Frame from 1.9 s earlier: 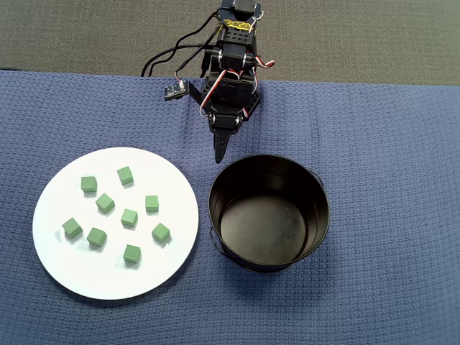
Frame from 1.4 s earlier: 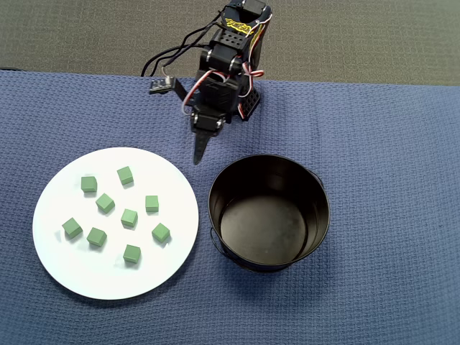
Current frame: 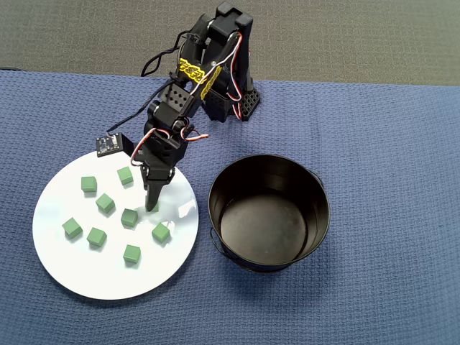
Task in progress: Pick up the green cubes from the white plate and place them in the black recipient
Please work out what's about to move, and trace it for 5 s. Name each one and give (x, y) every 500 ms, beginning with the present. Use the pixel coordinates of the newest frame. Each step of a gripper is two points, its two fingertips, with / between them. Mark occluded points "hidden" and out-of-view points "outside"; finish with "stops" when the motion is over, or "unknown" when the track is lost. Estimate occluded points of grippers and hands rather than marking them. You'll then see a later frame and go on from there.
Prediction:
green cube: (152, 203) (152, 203) (152, 203) (151, 203) (160, 165) (227, 183) (281, 213) (290, 231) stops
gripper: (146, 194)/(147, 205) (147, 196)/(147, 206) (153, 198)/(153, 208) (153, 200)/(153, 202) (151, 161)/(151, 163) (251, 179)/(252, 181) (273, 188)/(289, 208) (155, 178)/(160, 204) (136, 164)/(147, 187) (122, 164)/(134, 184) (120, 167)/(130, 184)

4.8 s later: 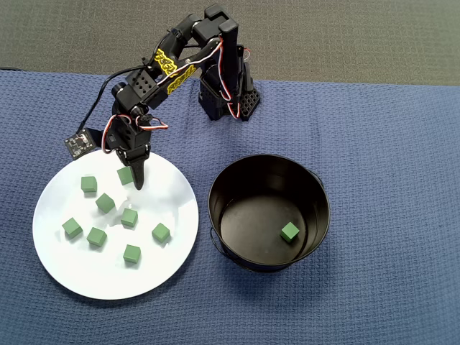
green cube: (290, 231) (290, 231) (290, 231) (290, 231) (290, 231) (292, 231) (296, 231) stops
green cube: (125, 175) (125, 175) (115, 171) (149, 162) (218, 177) (264, 204) (272, 226) (277, 239) stops
gripper: (123, 166)/(133, 185) (120, 169)/(129, 185) (118, 170)/(119, 172) (127, 159)/(127, 161) (235, 175)/(237, 176) (249, 180)/(266, 198) (151, 183)/(148, 203) (135, 200)/(148, 214) (139, 207)/(154, 219) (149, 217)/(163, 228) (145, 226)/(157, 235)

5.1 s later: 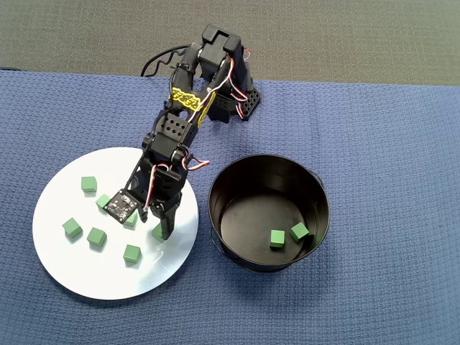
green cube: (161, 232) (161, 232) (161, 232) (158, 225) (178, 203) (263, 198) (290, 238) (277, 258) stops
gripper: (145, 227)/(157, 236) (149, 233)/(160, 241) (151, 234)/(160, 241) (152, 236)/(154, 237) (157, 196)/(158, 198) (262, 195)/(264, 196) (238, 189)/(262, 210) (129, 184)/(129, 184) (128, 195)/(125, 202) (125, 204)/(119, 218) (134, 209)/(129, 224)

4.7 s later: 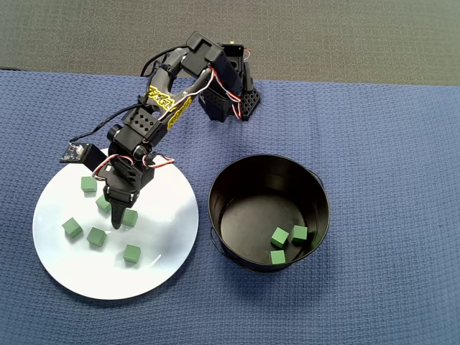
green cube: (129, 218) (129, 218) (129, 218) (128, 216) (136, 189) (182, 196) (238, 214) (271, 224) stops
gripper: (127, 207)/(121, 222) (135, 209)/(130, 225) (133, 211)/(131, 220) (132, 212)/(132, 214) (131, 192)/(130, 194) (189, 166)/(188, 168) (255, 186)/(261, 199) (181, 179)/(181, 181) (121, 187)/(120, 191) (107, 190)/(119, 207) (108, 189)/(125, 205)

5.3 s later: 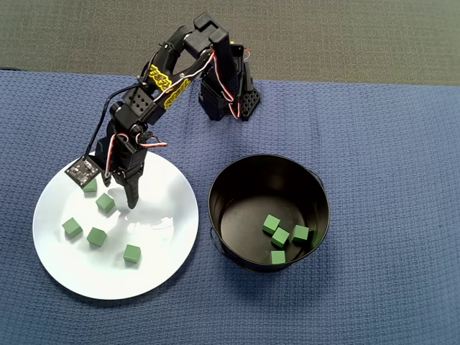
green cube: (105, 203) (105, 203) (97, 195) (151, 191) (205, 188) (253, 204) (290, 249) stops
gripper: (107, 191)/(123, 205) (97, 194)/(111, 207) (92, 197)/(95, 200) (99, 186)/(99, 188) (166, 170)/(166, 172) (262, 186)/(270, 194) (154, 174)/(154, 177) (102, 174)/(102, 174) (89, 179)/(79, 184) (95, 182)/(80, 192) (91, 186)/(74, 199)

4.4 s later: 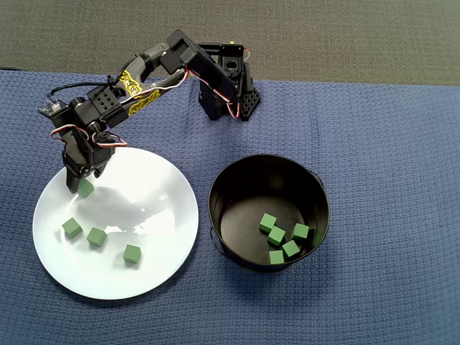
green cube: (267, 223) (267, 223) (267, 223) (267, 223) (267, 223) (267, 223) (276, 221) stops
green cube: (84, 188) (85, 188) (85, 188) (85, 187) (111, 163) (236, 192) (237, 219) (237, 224) stops
gripper: (94, 181)/(82, 189) (92, 185)/(76, 198) (91, 188)/(76, 200) (88, 187)/(86, 188) (111, 164)/(109, 166) (234, 190)/(235, 192) (233, 182)/(242, 205) (124, 200)/(116, 215) (98, 203)/(87, 214) (108, 216)/(98, 229) (102, 224)/(92, 239)

